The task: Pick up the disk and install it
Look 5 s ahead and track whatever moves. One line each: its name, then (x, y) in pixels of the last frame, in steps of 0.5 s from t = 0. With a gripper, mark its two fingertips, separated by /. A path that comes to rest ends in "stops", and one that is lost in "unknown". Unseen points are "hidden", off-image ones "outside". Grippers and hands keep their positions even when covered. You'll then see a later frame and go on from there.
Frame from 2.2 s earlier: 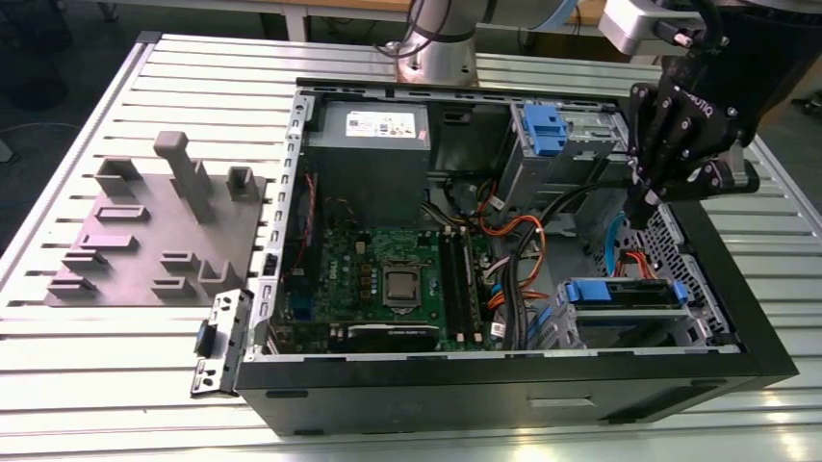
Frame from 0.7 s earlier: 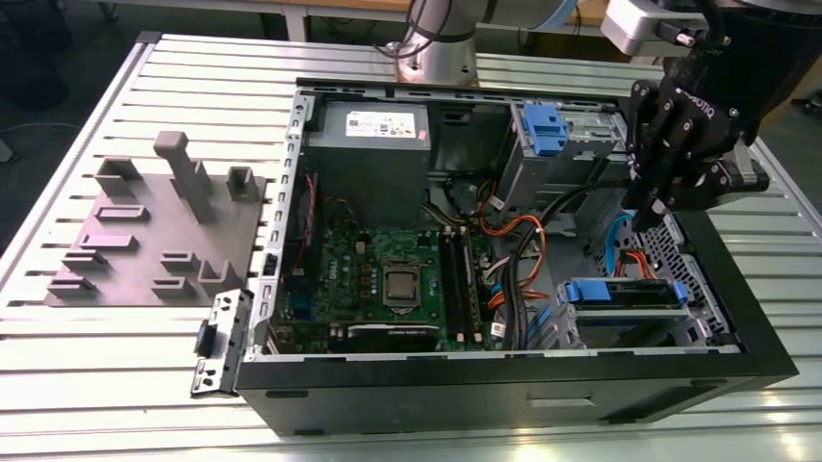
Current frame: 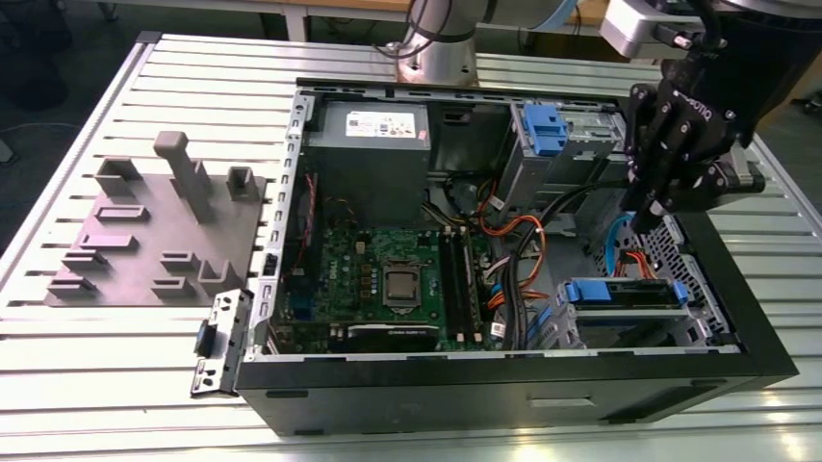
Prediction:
gripper: (632, 210)/(642, 227) (629, 214)/(640, 230) (629, 219)/(639, 235) (630, 228)/(636, 238) (631, 233)/(634, 238) (632, 241)/(635, 246) stops

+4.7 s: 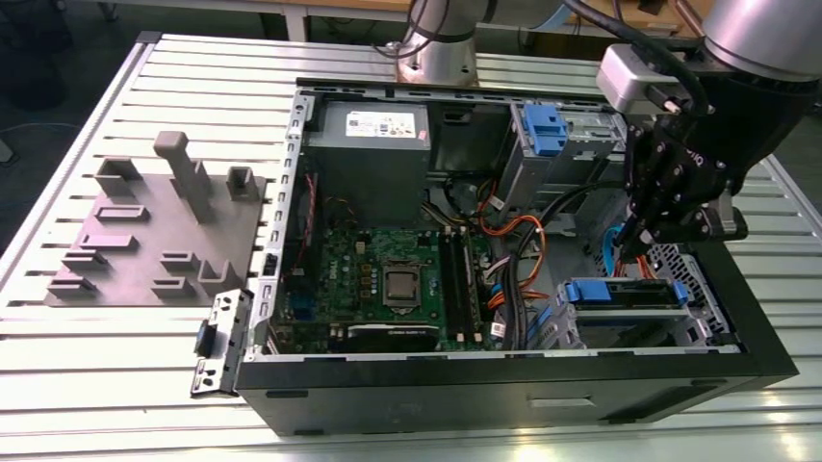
gripper: (629, 245)/(632, 251) (628, 248)/(631, 253) (627, 253)/(630, 259) (629, 261)/(632, 266) (630, 267)/(633, 273) (630, 274)/(633, 280) (628, 274)/(631, 280) (628, 276)/(630, 282) stops

